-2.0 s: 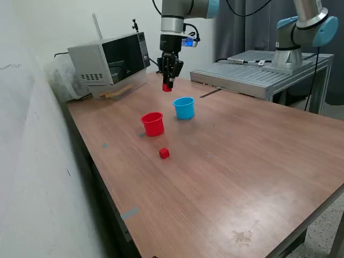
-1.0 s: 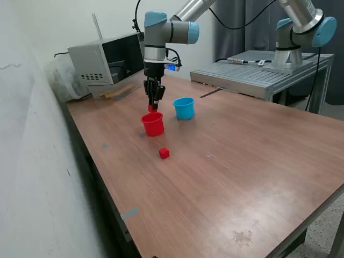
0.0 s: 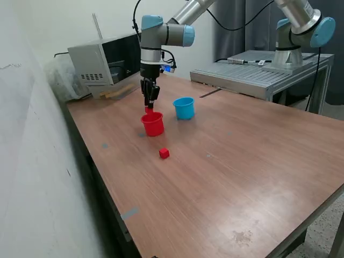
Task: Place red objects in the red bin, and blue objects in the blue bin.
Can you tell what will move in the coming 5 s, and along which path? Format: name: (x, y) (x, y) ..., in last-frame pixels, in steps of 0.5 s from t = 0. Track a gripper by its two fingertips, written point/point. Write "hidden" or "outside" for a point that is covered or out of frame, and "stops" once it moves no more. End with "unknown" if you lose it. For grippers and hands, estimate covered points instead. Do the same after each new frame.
gripper: (149, 107)/(149, 107) (145, 100)/(153, 107) (149, 87)/(159, 93) (160, 70)/(177, 74) (177, 85)/(198, 89) (180, 116)/(201, 122) (171, 131)/(189, 139) (164, 139)/(180, 147) (159, 141)/(173, 150) (157, 145)/(171, 154) (162, 154)/(162, 154)

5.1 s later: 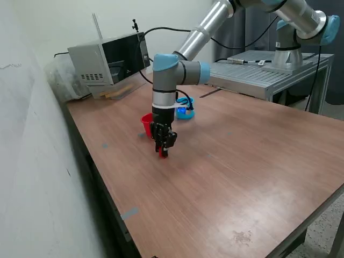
red cube: (163, 153) (159, 144) (155, 132) (151, 118) (147, 103) (148, 106) (150, 111) hidden hidden hidden hidden
gripper: (162, 154)/(162, 154) (159, 151)/(159, 151) (153, 118)/(153, 118) (145, 96)/(145, 96) (145, 99)/(145, 99) (148, 110)/(148, 110) (149, 113)/(149, 113) (145, 107)/(154, 113) (152, 80)/(162, 85) (185, 30)/(200, 32) outside

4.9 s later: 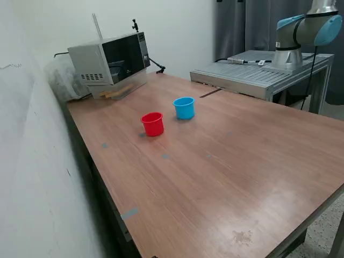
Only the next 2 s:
gripper: (220, 3)/(239, 3) outside stops

